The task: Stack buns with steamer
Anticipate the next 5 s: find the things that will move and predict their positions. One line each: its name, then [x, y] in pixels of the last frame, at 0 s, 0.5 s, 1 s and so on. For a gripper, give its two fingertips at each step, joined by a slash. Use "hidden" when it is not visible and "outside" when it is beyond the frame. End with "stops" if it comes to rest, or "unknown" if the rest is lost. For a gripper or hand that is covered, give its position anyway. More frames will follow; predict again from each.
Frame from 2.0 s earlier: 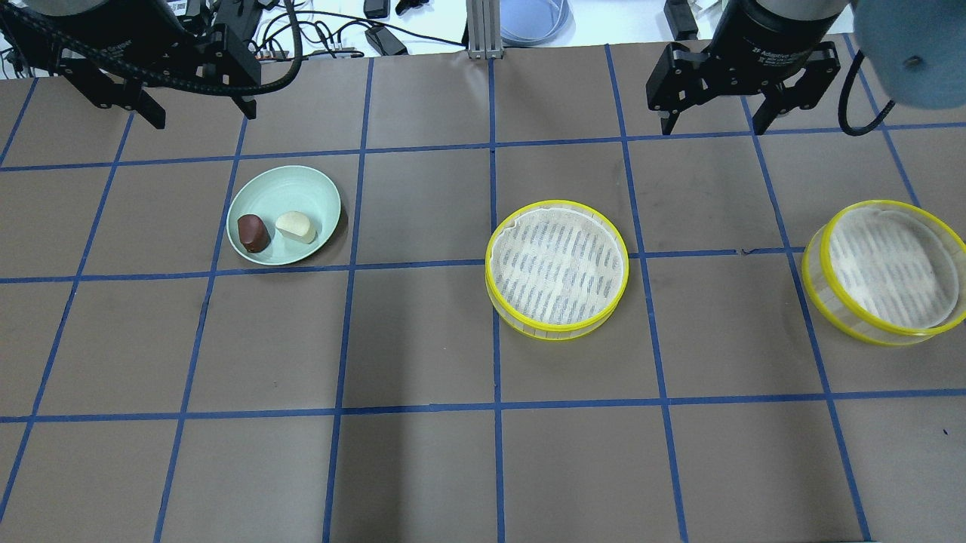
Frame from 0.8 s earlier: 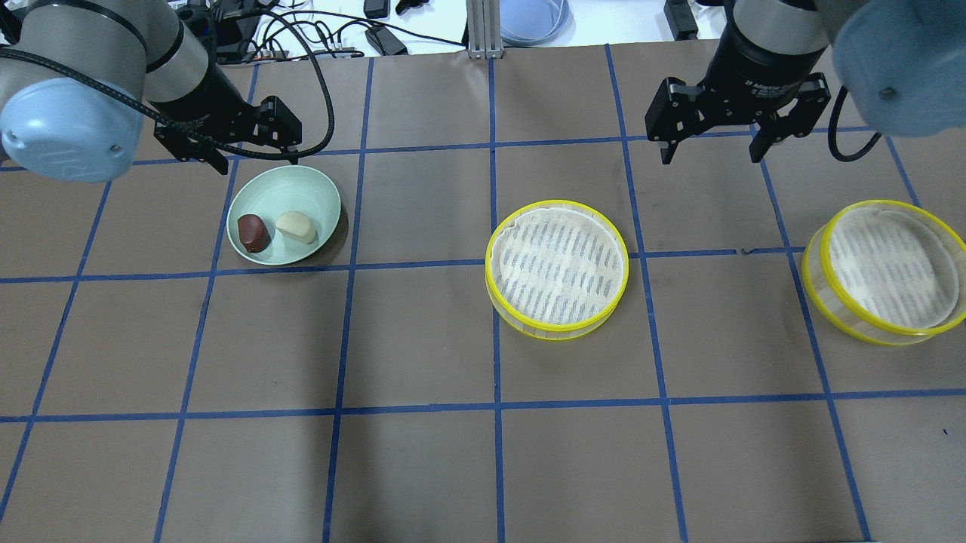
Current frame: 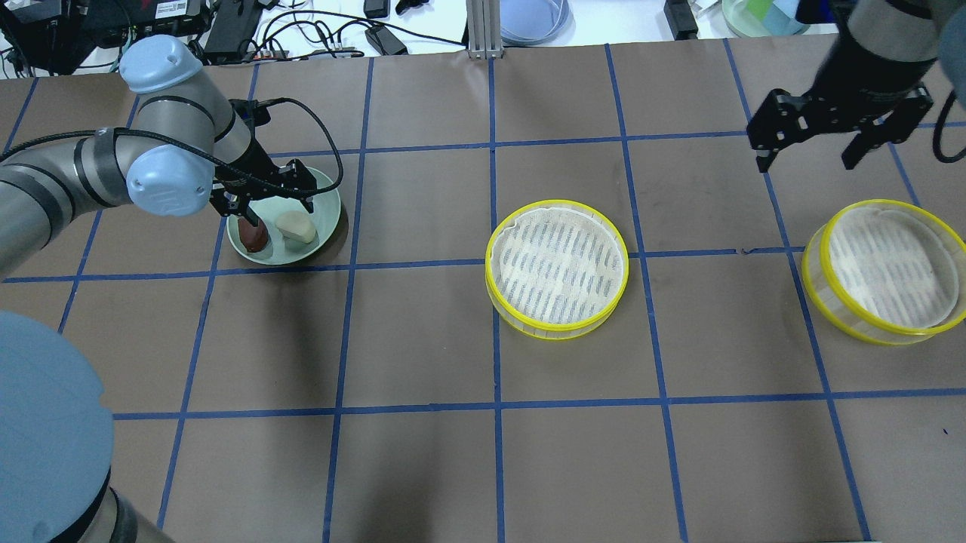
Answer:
white bun: [296, 226] [296, 226] [298, 225] [310, 214] [381, 196] [468, 195] hidden [546, 253] [546, 253] [546, 253] hidden
yellow-rimmed steamer tray: [886, 273] [886, 273] [886, 273] [886, 273] [887, 275] [893, 272] [881, 254] [822, 222] [742, 204] [652, 205] [577, 237]
robot's left gripper: [259, 223]/[310, 210] [270, 231]/[318, 216] [281, 236]/[318, 222] [293, 217]/[303, 214] [369, 194]/[377, 191] [510, 213]/[515, 211] [533, 251]/[544, 245] [491, 252]/[544, 232] [432, 218]/[488, 200] [271, 174]/[328, 158] [231, 201]/[282, 185]
robot's right gripper: [766, 167]/[846, 165] [893, 187]/outside [952, 231]/outside [947, 257]/outside [959, 262]/outside outside outside [911, 201]/[917, 200] [824, 190]/[829, 189] [703, 202]/[709, 202] [641, 229]/[646, 228]

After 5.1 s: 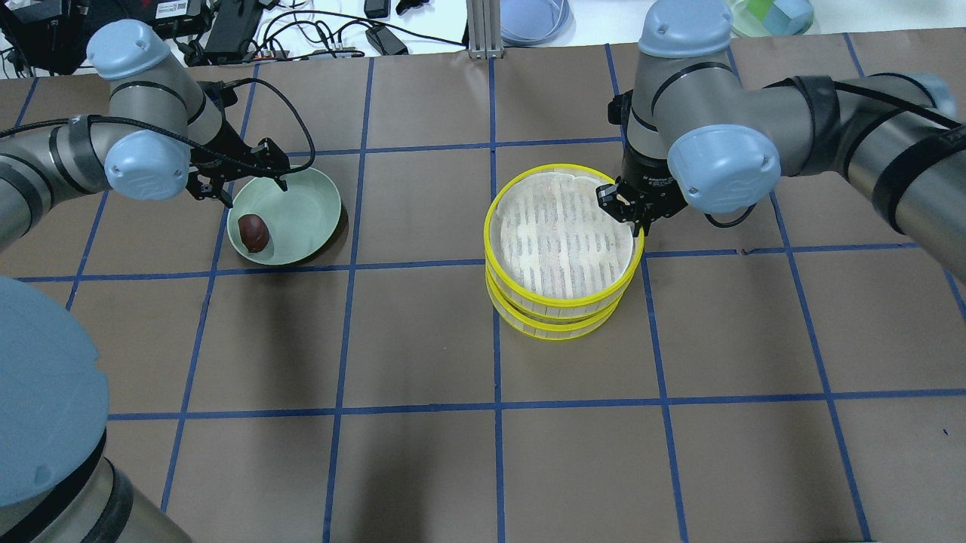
brown bun: [252, 232] [252, 232] [255, 233] [259, 232] [265, 223] [259, 208] [273, 188] [355, 183] [440, 201] [484, 213] [524, 225]
robot's left gripper: [234, 204]/[283, 188] [243, 216]/[291, 201] [249, 226]/[292, 213] [267, 224]/[279, 220] [267, 215]/[273, 213] [259, 193]/[264, 192] [271, 175]/[276, 173] [347, 166]/[353, 163] [456, 192]/[461, 189] [519, 209]/[524, 206] [516, 224]/[541, 207]
robot's right gripper: [637, 232]/[643, 231] [632, 238]/[637, 237] [627, 238]/[633, 238] [628, 242]/[633, 242] [629, 238]/[634, 237] [630, 239]/[636, 238] [608, 216]/[665, 208] [619, 139]/[696, 130] [631, 116]/[720, 113] [640, 128]/[731, 127] [684, 115]/[776, 116]

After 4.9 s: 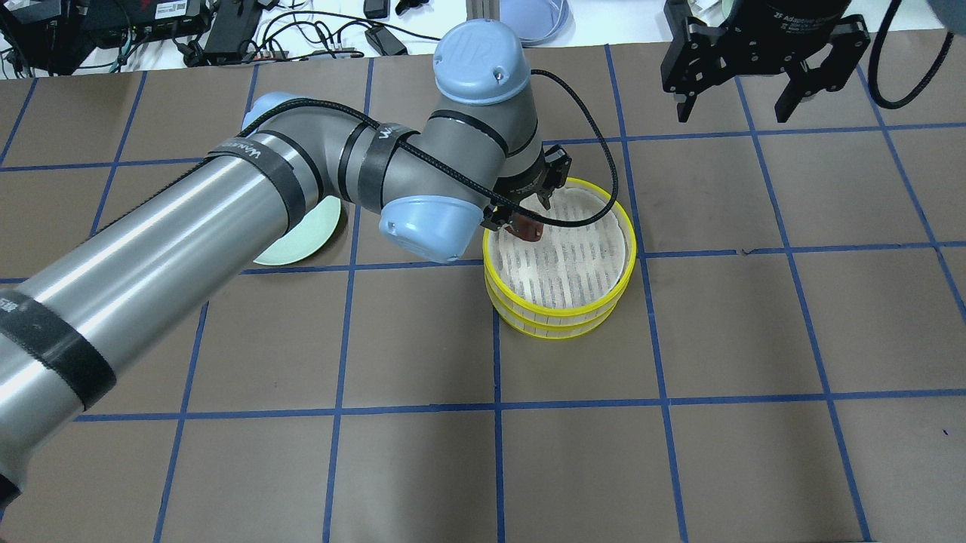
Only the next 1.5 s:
robot's left gripper: [519, 222]/[540, 208] [464, 208]/[519, 176] [315, 153]/[382, 135] [194, 133]/[273, 114]

